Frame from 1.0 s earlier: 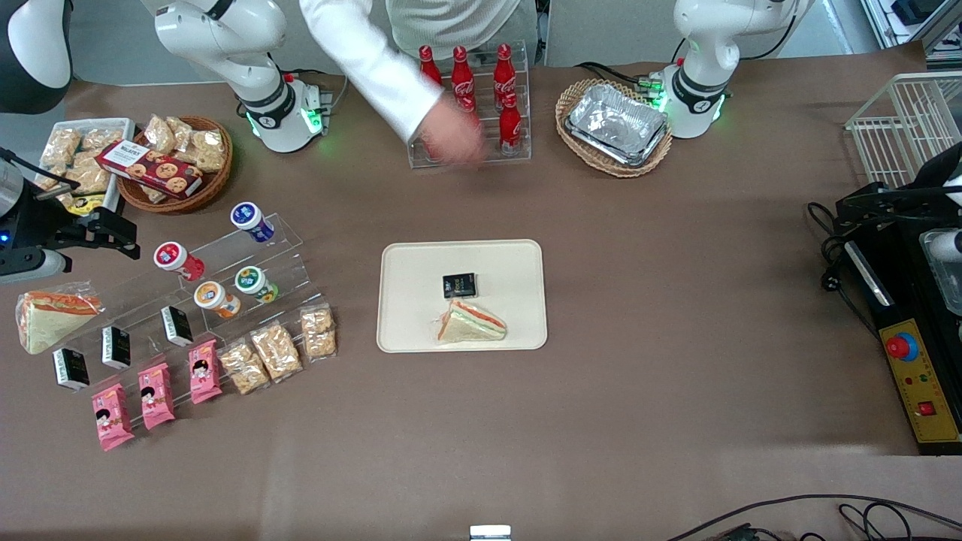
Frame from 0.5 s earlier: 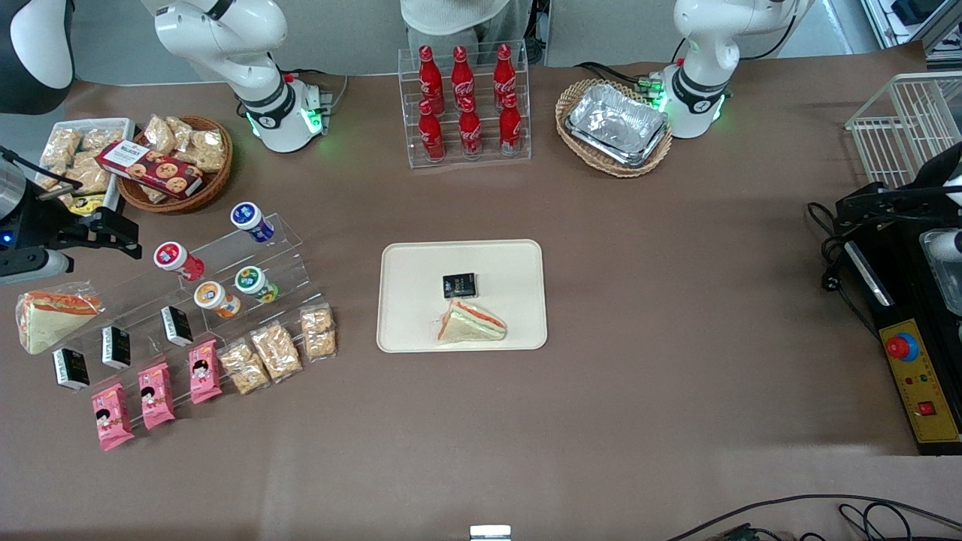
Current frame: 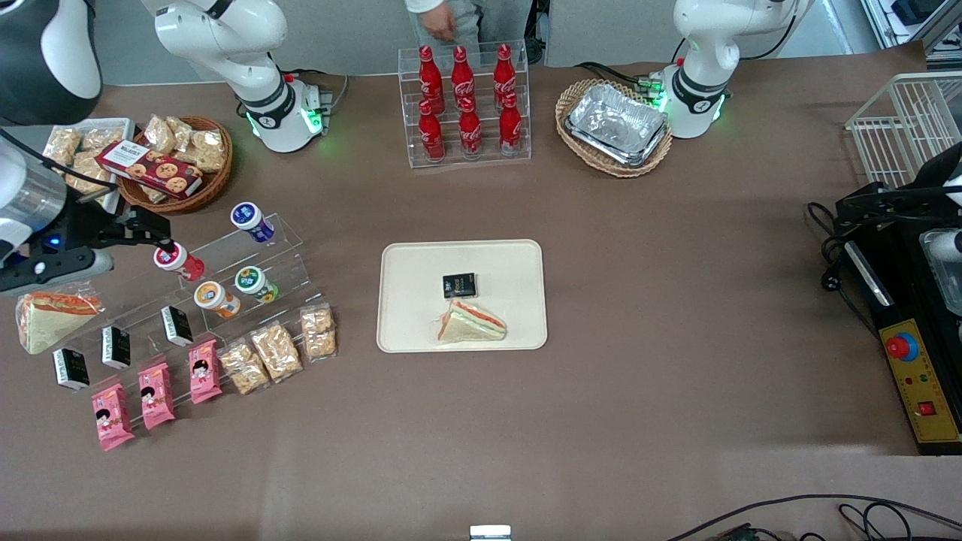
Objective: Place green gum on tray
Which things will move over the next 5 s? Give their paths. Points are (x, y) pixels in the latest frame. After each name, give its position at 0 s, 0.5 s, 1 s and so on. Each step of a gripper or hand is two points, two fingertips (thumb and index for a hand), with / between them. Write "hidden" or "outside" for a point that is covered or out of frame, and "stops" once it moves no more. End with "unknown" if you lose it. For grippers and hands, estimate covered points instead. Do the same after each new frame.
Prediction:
green gum bottle: (256, 283) (256, 283) (256, 283) (256, 283) (256, 283) (246, 280) (231, 276) (217, 269) (212, 244) (310, 233) (363, 246)
hand on the left: (454, 32)/(449, 42) (441, 37)/(434, 47) (412, 43)/(407, 53) (400, 39)/(397, 48) stops
gripper: (116, 264)/(172, 248) (177, 264)/(225, 249) (214, 271)/(258, 256) (228, 282)/(270, 268) (237, 288)/(278, 275) (247, 287)/(275, 278) (243, 286)/(268, 278) (194, 269)/(224, 258) (198, 240)/(231, 234) (299, 224)/(331, 225) (363, 239)/(389, 242)

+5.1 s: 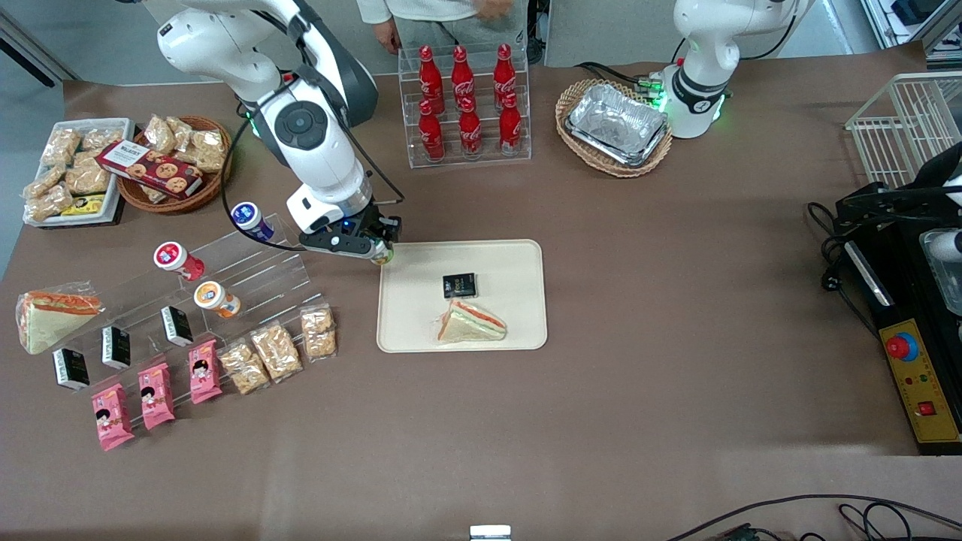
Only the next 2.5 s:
green gum bottle: (377, 249) (394, 262) stops
gripper: (366, 243)/(391, 246) (383, 256)/(406, 259) (388, 264)/(411, 267) (381, 263)/(416, 268) (377, 265)/(414, 271) (347, 248)/(390, 255)

